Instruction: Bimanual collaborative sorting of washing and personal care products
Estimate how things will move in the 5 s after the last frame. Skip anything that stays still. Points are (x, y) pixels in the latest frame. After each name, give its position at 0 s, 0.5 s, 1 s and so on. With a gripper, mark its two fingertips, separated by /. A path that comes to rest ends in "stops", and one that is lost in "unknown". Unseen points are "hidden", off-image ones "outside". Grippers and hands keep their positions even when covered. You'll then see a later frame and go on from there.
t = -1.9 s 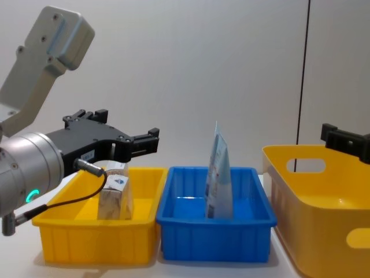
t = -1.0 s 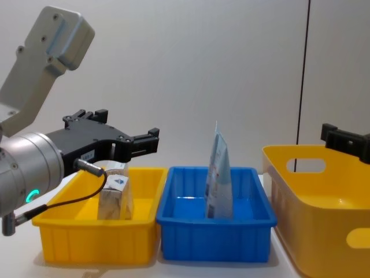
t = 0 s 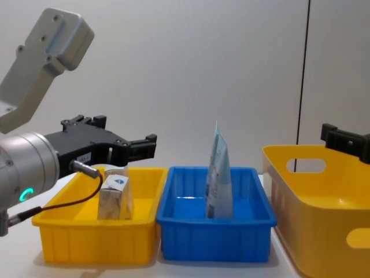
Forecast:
white leaf-patterned tissue pack: (113, 207) (113, 207) (113, 207) (113, 207) (113, 207) (113, 207) (113, 206) (111, 204) (108, 196) (99, 168) (112, 131)
left gripper: (101, 122)/(153, 142) (89, 138)/(139, 155) (81, 153)/(129, 167) (86, 165)/(132, 175) (91, 176)/(136, 186) (95, 185)/(137, 194) (96, 190)/(133, 198) (99, 190)/(127, 197) (99, 184)/(121, 190) (93, 151)/(114, 160) (102, 114)/(126, 125)

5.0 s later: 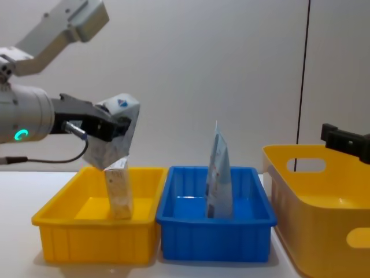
white leaf-patterned tissue pack: (112, 131) (135, 106) (161, 88) (187, 79) (223, 77) (264, 84) (277, 88) (277, 90) (275, 94) (260, 104) (233, 117)
left gripper: (102, 114)/(126, 125) (123, 86)/(146, 97) (149, 68)/(168, 78) (177, 59)/(193, 67) (209, 58)/(225, 64) (245, 63)/(262, 68) (258, 67)/(275, 72) (258, 69)/(275, 75) (256, 72)/(272, 78) (242, 82)/(256, 89) (217, 95)/(229, 102)
right gripper: (325, 132)/(369, 127) (325, 132)/(369, 127) (325, 132)/(369, 127) (325, 132)/(369, 127) (325, 132)/(369, 127) (325, 132)/(369, 127) (325, 131)/(369, 125) (323, 126)/(369, 118) (320, 113)/(364, 104) (322, 95)/(359, 87) (330, 91)/(360, 81)

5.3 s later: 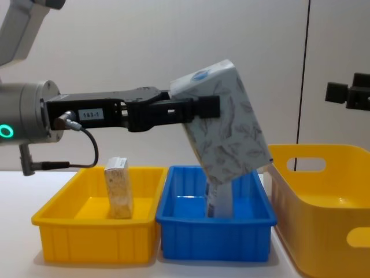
white leaf-patterned tissue pack: (221, 122) (215, 125) (213, 126) (212, 126) (212, 126) (212, 126) (212, 126) (212, 127) (212, 128) (212, 129) (217, 132)
left gripper: (206, 99)/(216, 107) (201, 101)/(210, 108) (200, 101)/(208, 109) (199, 102)/(208, 109) (199, 102)/(208, 109) (199, 102)/(208, 109) (199, 102)/(208, 109) (200, 102)/(208, 110) (201, 100)/(208, 112) (202, 99)/(207, 114) (202, 98)/(207, 115)
right gripper: (330, 92)/(357, 82) (315, 104)/(332, 88) (285, 121)/(292, 98) (250, 134)/(256, 107) (226, 138)/(235, 110) (210, 145)/(220, 116) (203, 146)/(211, 124) (201, 146)/(207, 129) (201, 146)/(206, 131) (201, 146)/(206, 131) (207, 150)/(213, 135)

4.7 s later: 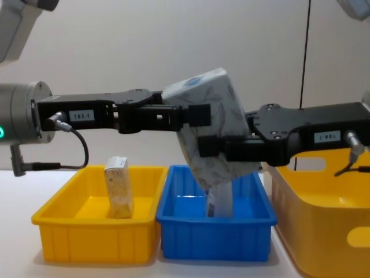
white leaf-patterned tissue pack: (212, 129) (221, 134) (253, 126) (285, 118) (315, 112) (340, 114) (357, 126) (366, 149) (369, 166) (360, 193) (354, 209)
right gripper: (201, 146)/(206, 131) (212, 153)/(217, 137) (243, 143)/(248, 129) (273, 133)/(280, 121) (303, 126)/(310, 115) (326, 126)/(335, 115) (345, 136)/(352, 126) (363, 155)/(365, 145) (368, 166)/(369, 158) (353, 169)/(369, 160) (339, 157)/(369, 149)

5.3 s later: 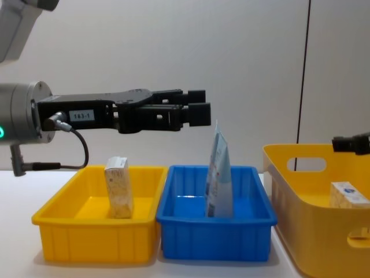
right gripper: (335, 145)/(369, 139) (332, 140)/(367, 136) (322, 142)/(356, 138) (283, 150)/(317, 145) (245, 154)/(279, 149) (221, 158)/(258, 153) (209, 161)/(249, 155) (205, 158)/(247, 153) (201, 156)/(244, 151) (194, 156)/(240, 149) (194, 156)/(238, 147)

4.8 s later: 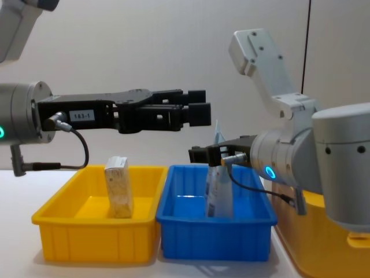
white and light blue tube: (220, 185) (220, 185) (219, 185) (217, 185) (217, 177) (223, 153) (236, 118) (274, 94) (313, 92) (336, 136) (353, 223)
right gripper: (192, 155)/(239, 147) (198, 158)/(235, 149) (206, 159)/(227, 152) (209, 159)/(221, 154) (211, 148)/(221, 144) (220, 121)/(229, 118) (239, 82)/(247, 80) (279, 54)/(287, 53) (319, 53)/(326, 52) (334, 85)/(348, 84) (325, 117)/(367, 115)

